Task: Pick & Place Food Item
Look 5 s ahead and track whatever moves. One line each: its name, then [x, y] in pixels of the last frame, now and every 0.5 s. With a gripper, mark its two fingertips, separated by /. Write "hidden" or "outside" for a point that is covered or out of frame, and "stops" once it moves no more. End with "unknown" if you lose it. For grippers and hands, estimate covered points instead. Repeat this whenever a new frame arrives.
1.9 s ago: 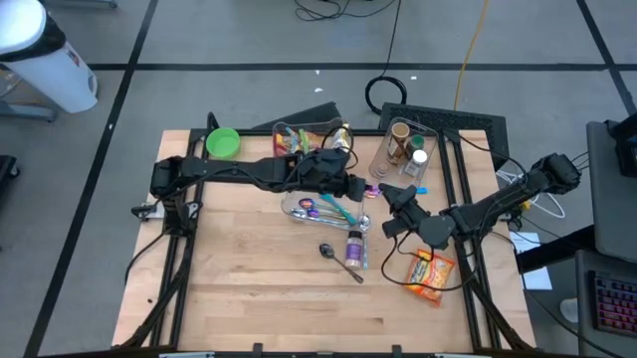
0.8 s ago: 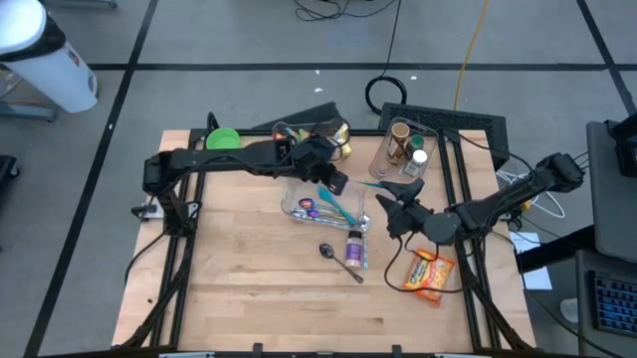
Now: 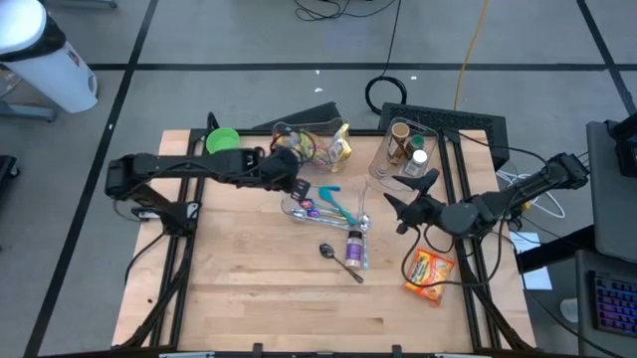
iridescent purple and blue spoon: [313, 186] [317, 192] [323, 198] [321, 200] [326, 199] stops
robot's left gripper: [297, 179]/[297, 179] [303, 183]/[303, 183] [310, 190]/[310, 190] [309, 192]/[309, 192] [308, 191]/[311, 192] [315, 176]/[320, 179] [319, 176]/[319, 185] [312, 200]/[312, 209] [268, 202]/[267, 210] [288, 207]/[288, 217] [309, 194]/[310, 204]
robot's right gripper: [384, 193]/[392, 177] [382, 196]/[389, 180] [383, 200]/[389, 184] [382, 201]/[389, 185] [382, 201]/[389, 185] [382, 201]/[389, 185] [376, 214]/[380, 197] [374, 212]/[379, 195] [377, 218]/[381, 201] [379, 239]/[379, 221] [372, 233]/[375, 217]

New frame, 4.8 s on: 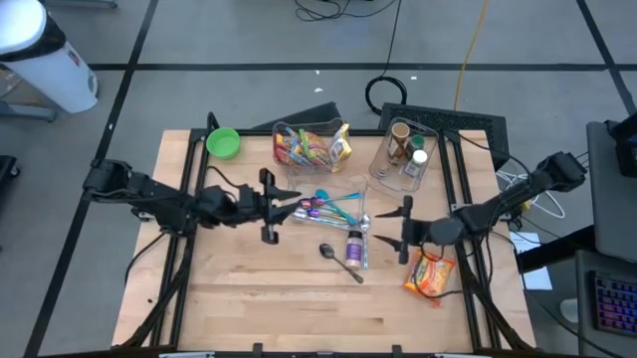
silver spoon with light blue handle: [365, 240] [365, 240] [365, 240] [365, 240] [363, 240] [377, 250] [384, 253] [381, 250] stops
dark metal spoon: [339, 262] [339, 262] [339, 262] [339, 262] [339, 262] [335, 268] [331, 272] stops
robot's left gripper: [301, 196]/[302, 205] [311, 185]/[313, 200] [310, 175]/[313, 194] [311, 179]/[313, 197] [314, 200]/[313, 219] [314, 222]/[311, 241] [310, 241]/[307, 258] [326, 231]/[325, 246] [370, 241]/[368, 256] [383, 243]/[381, 257] [381, 243]/[381, 243]
robot's right gripper: [373, 234]/[375, 217] [371, 220]/[377, 206] [370, 220]/[376, 209] [365, 224]/[372, 214] [356, 223]/[362, 216] [366, 230]/[367, 229] [371, 224]/[372, 224] [366, 225]/[366, 225] [365, 229]/[365, 229] stops

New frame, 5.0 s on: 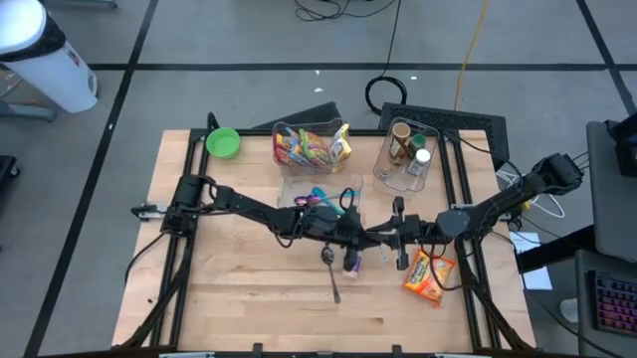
silver spoon with light blue handle: [381, 246] [370, 213] [369, 192] [367, 182] [366, 178] [366, 175] [366, 169] [346, 162] [313, 170] [311, 188] [318, 200]
robot's left gripper: [381, 243]/[381, 243] [377, 219]/[377, 219] [373, 186]/[373, 186] [372, 179]/[372, 179] [370, 173]/[370, 173] [370, 169]/[373, 177] [339, 166]/[344, 183] [310, 201]/[306, 219] [283, 200]/[279, 220] stops
robot's right gripper: [365, 233]/[365, 231] [371, 224]/[374, 208] [369, 203]/[377, 187] [370, 186]/[377, 177] [374, 180]/[375, 179] [376, 179]/[377, 178] [382, 172]/[383, 171] [352, 161]/[352, 160] [324, 173]/[324, 172] [329, 192]/[329, 191] [332, 203]/[332, 202]

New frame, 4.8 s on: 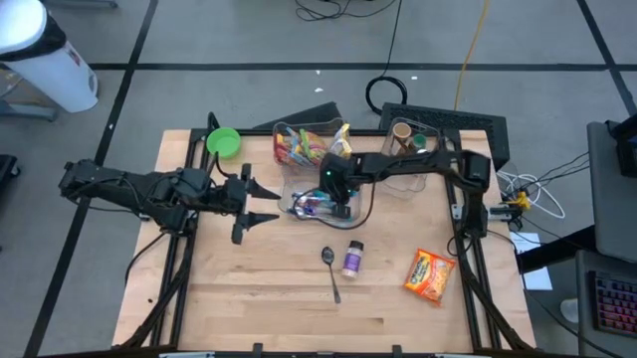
robot's right gripper: [331, 199]/[331, 198] [331, 203]/[331, 201] [325, 197]/[325, 187] [340, 208]/[340, 196] [367, 217]/[365, 206] [369, 231]/[367, 220] [367, 227]/[365, 216] [367, 219]/[367, 207] stops

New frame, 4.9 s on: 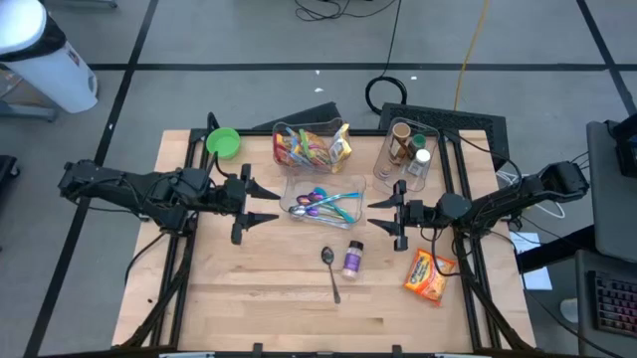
robot's left gripper: [282, 199]/[280, 217] [282, 199]/[280, 217] [282, 199]/[280, 217] [281, 189]/[279, 208] [294, 201]/[290, 219] [337, 240]/[335, 256] [341, 250]/[339, 265] [341, 251]/[338, 268] [342, 246]/[340, 263] stops
robot's right gripper: [367, 219]/[367, 207] [367, 219]/[367, 207] [367, 219]/[367, 207] [366, 221]/[366, 209] [365, 226]/[365, 214] [376, 238]/[374, 225] [392, 262]/[387, 250] [390, 283]/[386, 271] [409, 285]/[409, 273] [413, 290]/[413, 279] [413, 293]/[412, 282]

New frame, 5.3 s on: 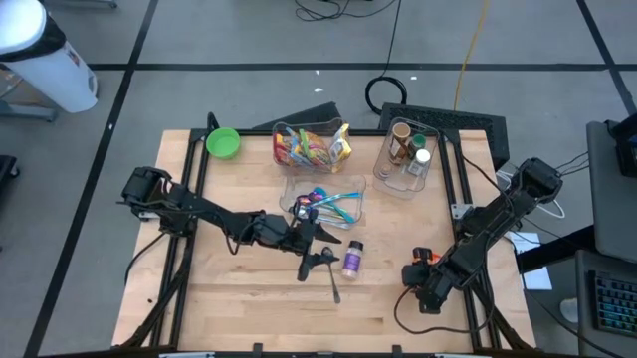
orange snack bag: [429, 276] [428, 275] [411, 266] [393, 256] [378, 245] [374, 226] [370, 206] [364, 188] [350, 179] [341, 175] [342, 173]
robot's left gripper: [342, 244]/[340, 261] [342, 244]/[340, 261] [342, 244]/[340, 261] [342, 244]/[340, 260] [345, 234]/[344, 252] [342, 215]/[349, 231] [337, 207]/[347, 221] [345, 199]/[355, 214] [337, 189]/[349, 203] [332, 181]/[344, 194] [334, 177]/[346, 191]
robot's right gripper: [413, 292]/[412, 281] [412, 285]/[412, 283] [407, 283]/[407, 283] [391, 277]/[391, 277] [377, 239]/[377, 239] [364, 216]/[364, 216] [372, 188]/[372, 188] [372, 176]/[372, 176] [350, 175]/[350, 175] [342, 173]/[342, 173] [341, 173]/[341, 173]

